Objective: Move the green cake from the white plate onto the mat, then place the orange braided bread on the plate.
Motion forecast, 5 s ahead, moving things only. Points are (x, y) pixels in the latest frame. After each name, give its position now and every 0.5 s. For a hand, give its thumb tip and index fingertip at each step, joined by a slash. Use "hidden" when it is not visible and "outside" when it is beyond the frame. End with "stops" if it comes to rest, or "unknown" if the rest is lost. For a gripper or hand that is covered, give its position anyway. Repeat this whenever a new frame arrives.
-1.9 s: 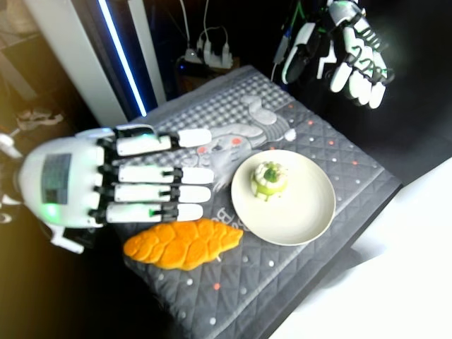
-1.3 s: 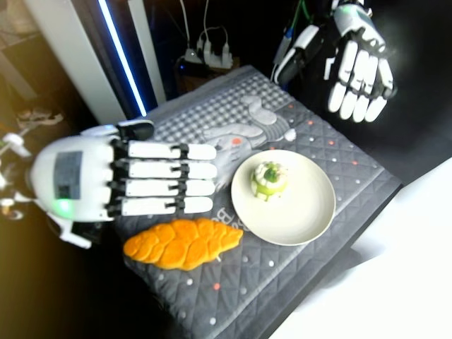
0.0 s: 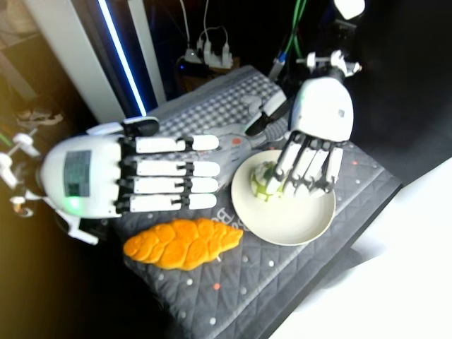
green cake: (269, 181) (269, 181) (269, 181) (271, 169) (288, 141) (271, 134) (268, 102) (263, 94) (259, 101) (256, 107) (255, 109)
white plate: (283, 197) (283, 197) (283, 197) (283, 197) (292, 182) (284, 169) (284, 169) (284, 169) (284, 171) (286, 179) (289, 187)
left robot hand: (157, 125)/(218, 142) (159, 123)/(220, 141) (159, 124)/(219, 141) (158, 124)/(218, 141) (160, 121)/(220, 141) (159, 121)/(220, 141) (162, 126)/(220, 139) (164, 130)/(220, 141) (163, 127)/(220, 140) (163, 126)/(220, 140) (162, 134)/(219, 149)
right robot hand: (248, 133)/(269, 194) (250, 143)/(273, 203) (250, 153)/(269, 208) (254, 155)/(272, 184) (268, 129)/(298, 155) (255, 121)/(271, 152) (253, 90)/(268, 119) (249, 83)/(262, 109) (245, 90)/(259, 114) (242, 92)/(256, 123) (246, 86)/(258, 123)

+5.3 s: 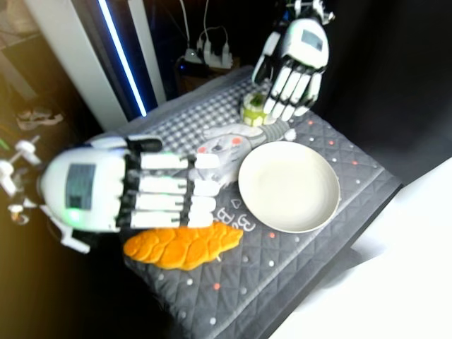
orange braided bread: (183, 244) (183, 244) (183, 244) (181, 246) (180, 248) (173, 235) (191, 191) (228, 158) (260, 153) (273, 155) (275, 158)
left robot hand: (161, 145)/(218, 160) (162, 168)/(222, 205) (169, 177)/(227, 224) (167, 202)/(220, 238) (164, 227)/(213, 252) (158, 226)/(205, 242) (181, 178)/(223, 188) (224, 139)/(262, 152) (267, 131)/(299, 145) (285, 130)/(325, 138) (287, 126)/(344, 129)
right robot hand: (255, 82)/(266, 112) (263, 70)/(285, 94) (256, 66)/(283, 99) (258, 67)/(284, 98) (259, 68)/(284, 97) (265, 72)/(285, 97) (261, 70)/(283, 99) (249, 69)/(265, 101) (239, 78)/(245, 106) (230, 80)/(235, 108) (222, 76)/(229, 108)

